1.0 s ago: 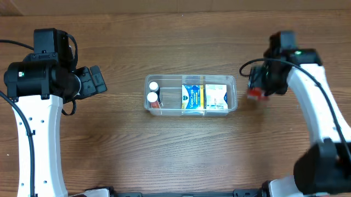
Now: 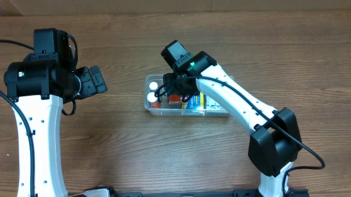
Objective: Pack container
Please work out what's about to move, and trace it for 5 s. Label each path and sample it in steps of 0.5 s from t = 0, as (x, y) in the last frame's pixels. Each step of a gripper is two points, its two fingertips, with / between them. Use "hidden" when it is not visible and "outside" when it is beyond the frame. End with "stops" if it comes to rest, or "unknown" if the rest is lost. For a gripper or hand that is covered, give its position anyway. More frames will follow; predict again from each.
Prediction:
robot's left gripper: (68, 96)/(100, 84) (68, 96)/(100, 84) (68, 95)/(101, 84) (75, 84)/(107, 76) (70, 129)/(105, 123) (75, 152)/(109, 146) (75, 152)/(109, 146) (75, 152)/(109, 146) (75, 152)/(109, 146) (75, 152)/(109, 146) (83, 124)/(114, 122)
robot's right gripper: (168, 92)/(186, 91) (165, 93)/(187, 92) (175, 82)/(203, 81) (257, 45)/(286, 56) (258, 95)/(287, 103) (257, 119)/(286, 126) (253, 119)/(282, 119) (248, 113)/(276, 110) stops

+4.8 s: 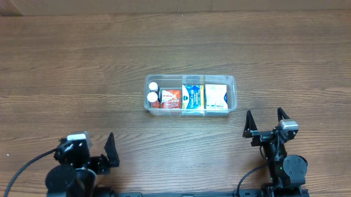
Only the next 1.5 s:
robot's left gripper: (78, 137)/(111, 134) (85, 115)/(115, 113) (87, 117)/(117, 115) (87, 117)/(117, 115)

